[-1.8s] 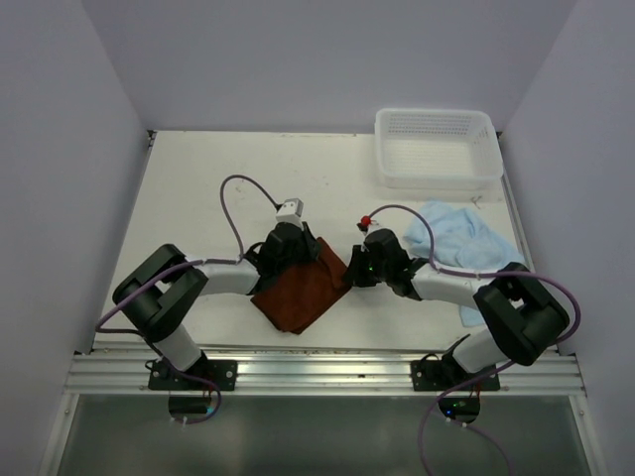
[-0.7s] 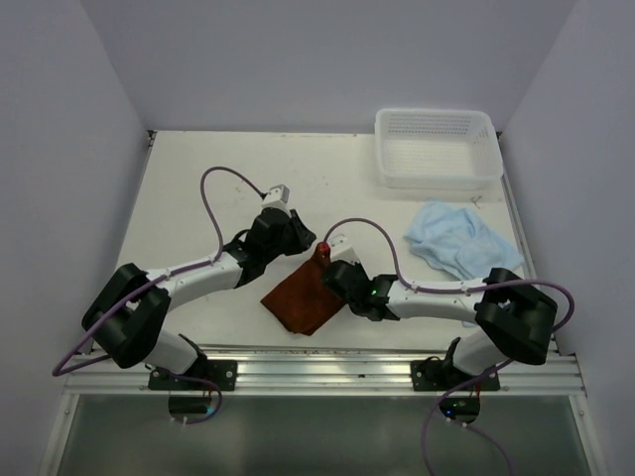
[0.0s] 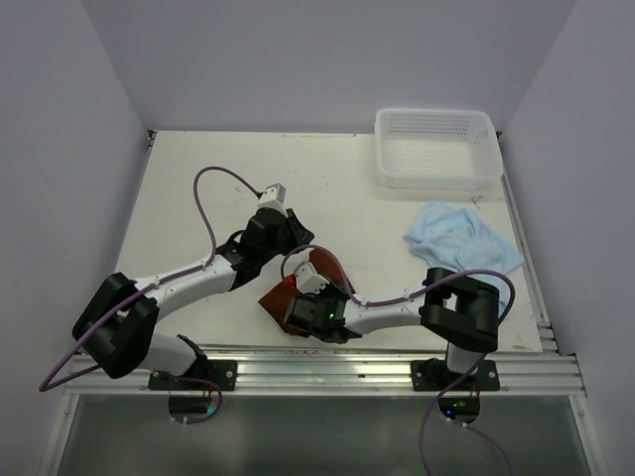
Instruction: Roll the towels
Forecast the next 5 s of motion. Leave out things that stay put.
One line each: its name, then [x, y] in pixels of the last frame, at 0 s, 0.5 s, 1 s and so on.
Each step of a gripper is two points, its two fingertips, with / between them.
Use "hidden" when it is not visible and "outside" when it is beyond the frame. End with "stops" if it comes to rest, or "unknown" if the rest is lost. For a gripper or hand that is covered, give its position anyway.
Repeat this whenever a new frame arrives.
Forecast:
brown towel: [307, 294] [303, 295] [303, 295] [303, 297] [303, 297] [303, 299] [301, 302] stops
robot's left gripper: [307, 235]/[312, 235] [311, 240]/[315, 239] [320, 247]/[324, 246] [324, 257]/[328, 257] [322, 260]/[325, 260] [316, 265]/[318, 265] [313, 265]/[315, 265] stops
robot's right gripper: [343, 287]/[344, 286] [337, 290]/[338, 289] [336, 290]/[337, 289] [336, 290]/[337, 289] [337, 290]/[337, 289] [339, 295]/[340, 293] [336, 289]/[341, 286] [331, 283]/[344, 278] [325, 281]/[338, 277] [324, 289]/[337, 284] [327, 290]/[327, 289]

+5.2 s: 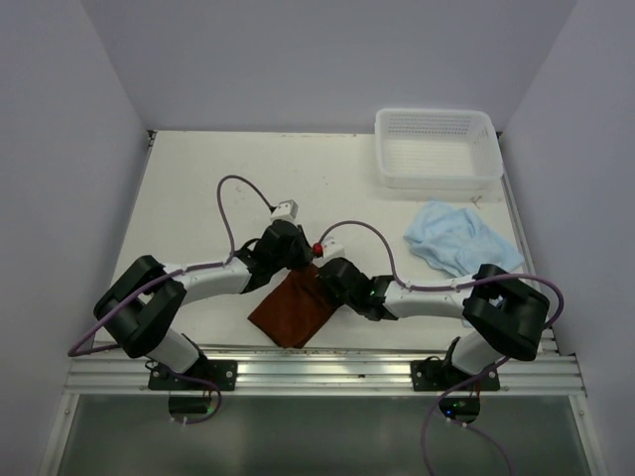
brown towel: [295, 306] [302, 295] [298, 295] [297, 298] [297, 301] [301, 303] [301, 303] [301, 303] [299, 303] [298, 302] [310, 294]
robot's left gripper: [310, 253]/[314, 252] [308, 234]/[314, 233] [309, 241]/[315, 240] [302, 256]/[308, 255] [301, 274]/[305, 273] [305, 273]/[307, 273] [305, 273]/[307, 272] [304, 273]/[306, 273] [303, 273]/[306, 272] [301, 261]/[304, 261] [303, 237]/[307, 236]
robot's right gripper: [327, 289]/[327, 289] [336, 278]/[337, 278] [324, 285]/[325, 285] [322, 288]/[322, 288] [322, 289]/[323, 288] [322, 282]/[331, 277] [322, 270]/[337, 265] [325, 283]/[339, 281] [324, 289]/[330, 288] [329, 285]/[329, 285] [340, 280]/[340, 280]

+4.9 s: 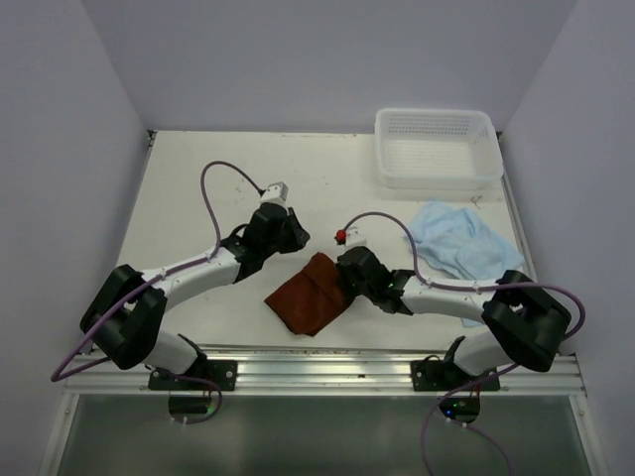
brown towel: [310, 295] [314, 291] [305, 295] [301, 299] [301, 303] [301, 304] [309, 305] [312, 306] [308, 307] [304, 307] [300, 307]
robot's left gripper: [304, 236]/[308, 236] [303, 238]/[307, 238] [302, 239]/[306, 238] [297, 248]/[301, 247] [298, 265]/[302, 265] [302, 285]/[305, 285] [307, 285]/[309, 285] [307, 286]/[309, 286] [306, 285]/[308, 285] [303, 285]/[305, 285] [300, 284]/[302, 284]
robot's right gripper: [340, 281]/[340, 281] [345, 272]/[345, 272] [324, 287]/[324, 287] [312, 302]/[312, 302] [307, 303]/[307, 302] [308, 304]/[308, 304] [316, 308]/[321, 300] [298, 293]/[312, 283] [318, 274]/[336, 267] [322, 297]/[340, 293] [319, 304]/[327, 303]

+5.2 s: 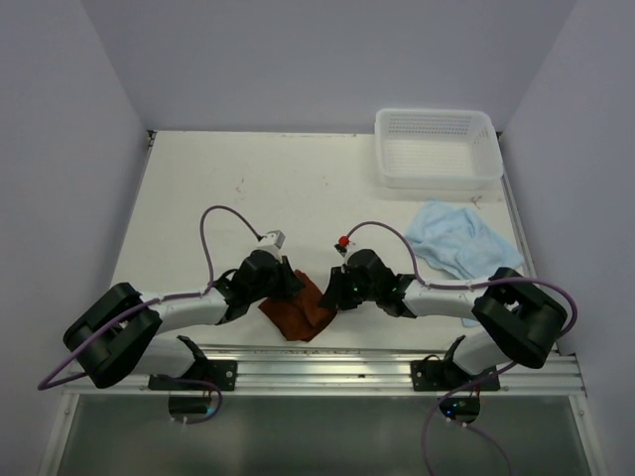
brown towel: [299, 307] [310, 298] [318, 291] [316, 294] [311, 299] [311, 300] [311, 300] [310, 303] [309, 305] hidden hidden
robot's left gripper: [300, 284]/[302, 284] [292, 266]/[297, 266] [289, 258]/[294, 258] [289, 256]/[294, 255] [302, 257]/[306, 257] [298, 285]/[302, 285] [299, 285]/[303, 285] [298, 286]/[301, 286] [294, 289]/[296, 289] [293, 290]/[295, 290] [291, 283]/[293, 283]
robot's right gripper: [320, 305]/[321, 304] [333, 292]/[333, 292] [336, 291]/[336, 290] [320, 303]/[320, 303] [316, 309]/[316, 309] [315, 309]/[315, 309] [307, 308]/[316, 299] [312, 292]/[332, 281] [306, 299]/[327, 294] [303, 310]/[323, 305] [304, 315]/[312, 310]

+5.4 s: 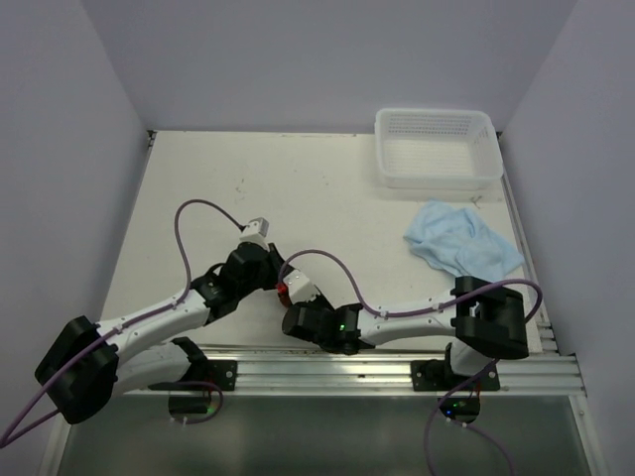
brown towel: hidden hidden [307, 311] [307, 312] [307, 311] [308, 306] [341, 201] [373, 141] [402, 136] [409, 148] [409, 153]
robot's left gripper: [291, 270]/[294, 270] [291, 286]/[294, 286] [291, 289]/[293, 288] [291, 289]/[293, 288] [291, 289]/[293, 288] [289, 278]/[293, 277] [282, 213]/[289, 213] [266, 215]/[273, 216] [262, 217]/[269, 217] [262, 220]/[270, 221] [265, 221]/[273, 222]
robot's right gripper: [310, 313]/[318, 306] [307, 315]/[319, 305] [300, 319]/[320, 302] [295, 317]/[320, 299] [301, 324]/[322, 308] [312, 314]/[317, 311] [337, 216]/[343, 215] [375, 139]/[381, 140] [406, 139]/[411, 140] [400, 162]/[413, 164] [395, 161]/[416, 166]

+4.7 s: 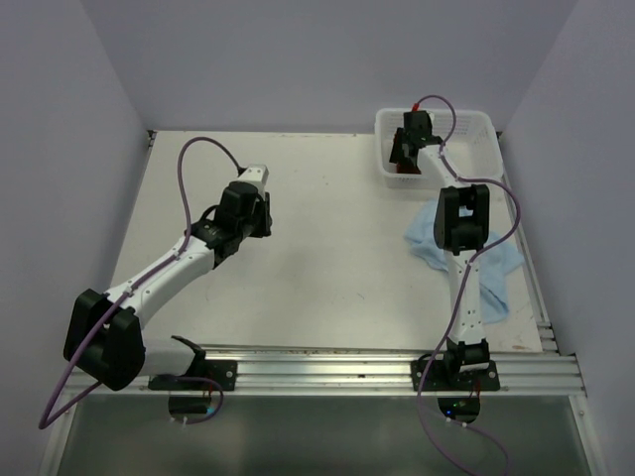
light blue towel: [467, 256] [467, 256] [467, 256] [467, 256] [467, 256] [467, 256] [467, 256] [438, 257] [358, 258] [300, 255] [297, 255]
robot's left gripper: [263, 220]/[270, 221] [266, 224]/[275, 225] [267, 223]/[277, 225] [262, 216]/[274, 218] [261, 214]/[273, 216] [260, 216]/[273, 218] [260, 217]/[272, 219] [259, 217]/[272, 219] [223, 205]/[237, 204] [215, 206]/[231, 205] [213, 206]/[229, 204]
robot's right gripper: [398, 161]/[415, 165] [395, 159]/[417, 164] [406, 130]/[432, 137] [389, 150]/[410, 150] [417, 233]/[435, 236] [414, 253]/[424, 254] [415, 243]/[429, 246] [419, 243]/[419, 243] [317, 217]/[317, 217] [289, 236]/[300, 234] [279, 294]/[287, 290]

